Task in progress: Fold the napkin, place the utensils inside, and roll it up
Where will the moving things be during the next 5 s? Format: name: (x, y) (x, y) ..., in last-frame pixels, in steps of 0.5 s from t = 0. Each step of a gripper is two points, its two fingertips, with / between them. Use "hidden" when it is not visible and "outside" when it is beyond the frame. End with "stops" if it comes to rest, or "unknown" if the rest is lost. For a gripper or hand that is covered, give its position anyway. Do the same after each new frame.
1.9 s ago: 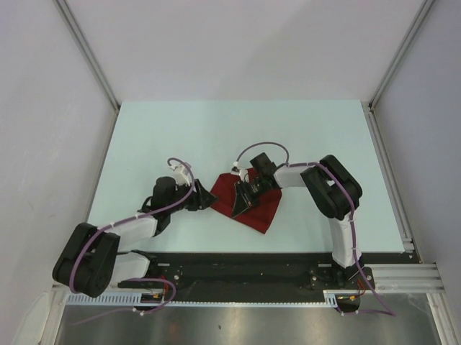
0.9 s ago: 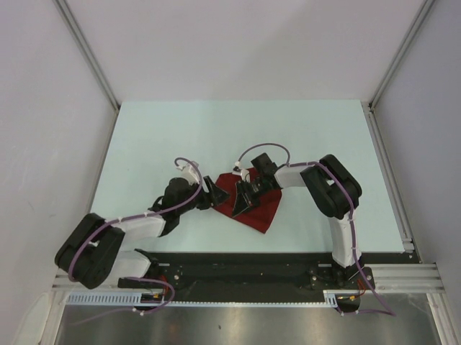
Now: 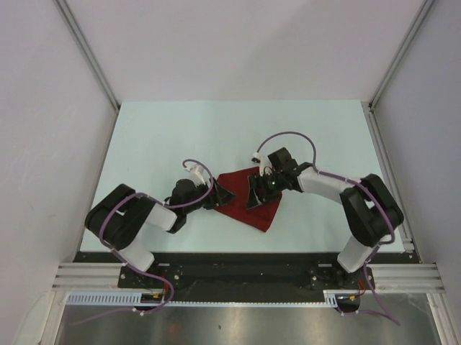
robot's left gripper: (225, 198)/(236, 195) (226, 197)/(236, 195) (226, 197)/(237, 195) (219, 178)/(234, 178) (210, 192)/(224, 190) (219, 189)/(220, 188) (221, 188)/(221, 188) (222, 188)/(222, 188) (222, 188)/(222, 188) (222, 188)/(222, 188) (207, 185)/(220, 184)
robot's right gripper: (247, 207)/(257, 204) (239, 219)/(249, 209) (244, 219)/(246, 218) (247, 215)/(248, 215) (247, 215)/(247, 215) (247, 214)/(247, 214) (246, 197)/(256, 193) (234, 214)/(241, 205) (237, 213)/(241, 208) (238, 213)/(242, 208) (240, 209)/(240, 209)

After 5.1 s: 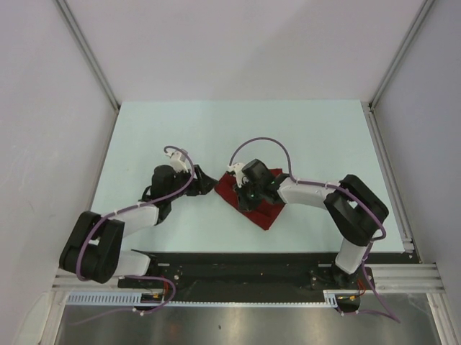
robot's left gripper: (203, 182)/(217, 181) (203, 189)/(217, 187) (210, 193)/(216, 192) (215, 193)/(215, 193) (216, 193)/(216, 193) (216, 193)/(216, 193) (211, 190)/(222, 188) (204, 187)/(217, 186) (203, 191)/(216, 191) (213, 193)/(222, 194) (221, 193)/(221, 193)
robot's right gripper: (239, 209)/(239, 209) (235, 217)/(235, 217) (237, 214)/(237, 214) (240, 208)/(241, 208) (226, 217)/(235, 206) (234, 219)/(241, 208) (239, 209)/(240, 208) (235, 212)/(236, 212) (240, 213)/(240, 213) (241, 213)/(241, 213) (241, 208)/(247, 206)

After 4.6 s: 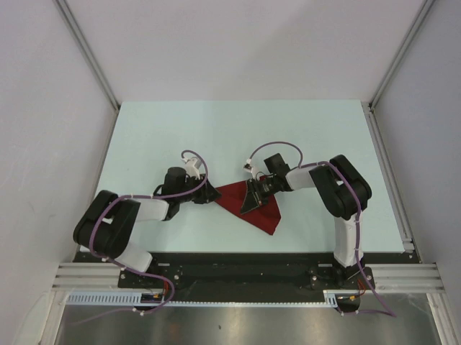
dark red napkin: (253, 202) (253, 202) (253, 202) (253, 202) (250, 204) (243, 211) stops
robot's left gripper: (217, 194)/(221, 194) (222, 193)/(222, 193) (222, 193)/(222, 193) (221, 193)/(224, 192) (206, 189)/(220, 189) (204, 191)/(217, 191) (214, 196)/(214, 196) (215, 198)/(215, 198) (215, 198)/(215, 198) (215, 198)/(215, 198) (208, 194)/(220, 194)
robot's right gripper: (241, 213)/(242, 213) (244, 202)/(253, 198) (235, 213)/(244, 200) (241, 210)/(242, 209) (237, 212)/(238, 211) (232, 219)/(233, 218) (233, 218)/(234, 217) (235, 207)/(243, 199) (231, 219)/(237, 207) (234, 217)/(235, 215) (236, 214)/(236, 213)

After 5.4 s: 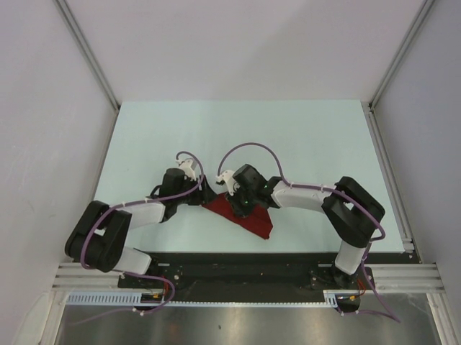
robot's left gripper: (204, 196)/(216, 195) (213, 197)/(213, 197) (213, 197)/(213, 197) (213, 197)/(213, 197) (203, 193)/(217, 193) (193, 191)/(209, 189) (198, 192)/(210, 192) (207, 199)/(209, 199) stops
robot's right gripper: (236, 213)/(236, 212) (233, 215)/(242, 203) (230, 220)/(235, 209) (232, 219)/(237, 210) (235, 213)/(235, 212) (229, 220)/(229, 219) (231, 219)/(231, 218) (231, 218)/(232, 218) (234, 207)/(241, 203) (226, 218)/(233, 206) (229, 220)/(234, 210)

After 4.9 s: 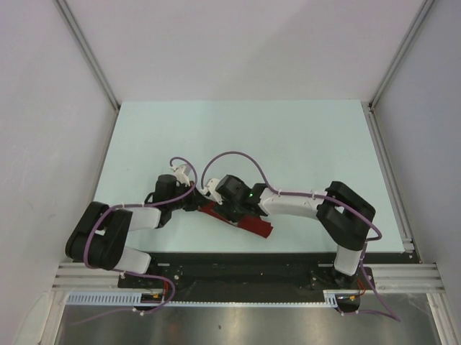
robot's left gripper: (209, 201)/(209, 201) (202, 198)/(213, 197) (200, 198)/(214, 197) (212, 201)/(212, 201) (214, 199)/(214, 199) (214, 198)/(214, 198) (201, 189)/(214, 186) (201, 193)/(214, 191) (215, 196)/(215, 196) stops
robot's right gripper: (230, 219)/(236, 208) (231, 217)/(231, 217) (232, 216)/(232, 215) (233, 210)/(238, 205) (227, 218)/(233, 206) (229, 221)/(235, 209) (232, 213)/(232, 213) (231, 214)/(231, 214) (231, 213)/(234, 212) (222, 213)/(230, 202) (229, 215)/(236, 204)

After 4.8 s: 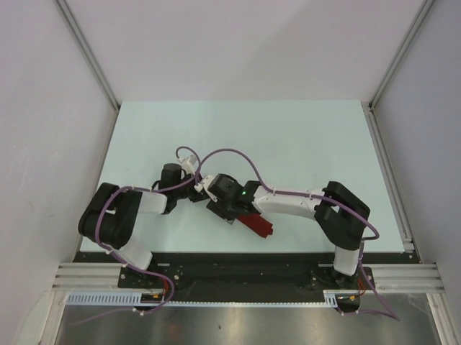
dark red napkin: (241, 211) (244, 208) (244, 207) (245, 206) (246, 207) (247, 207) (248, 205) (250, 203) (252, 200) (257, 195) (284, 172)
robot's left gripper: (218, 194)/(218, 194) (218, 193)/(219, 192) (211, 185)/(222, 182) (215, 191)/(224, 188) (225, 188)/(225, 188) (227, 188)/(227, 188) (227, 188)/(227, 188) (224, 184)/(229, 181) (214, 175)/(222, 171) (210, 172)/(218, 167) (207, 170)/(216, 165)
robot's right gripper: (226, 216)/(234, 205) (232, 214)/(239, 203) (234, 208)/(237, 205) (234, 207)/(236, 205) (233, 207)/(241, 201) (227, 212)/(237, 199) (234, 211)/(243, 199) (240, 205)/(249, 196) (245, 198)/(250, 195) (252, 190)/(254, 189) (291, 161)/(294, 161)

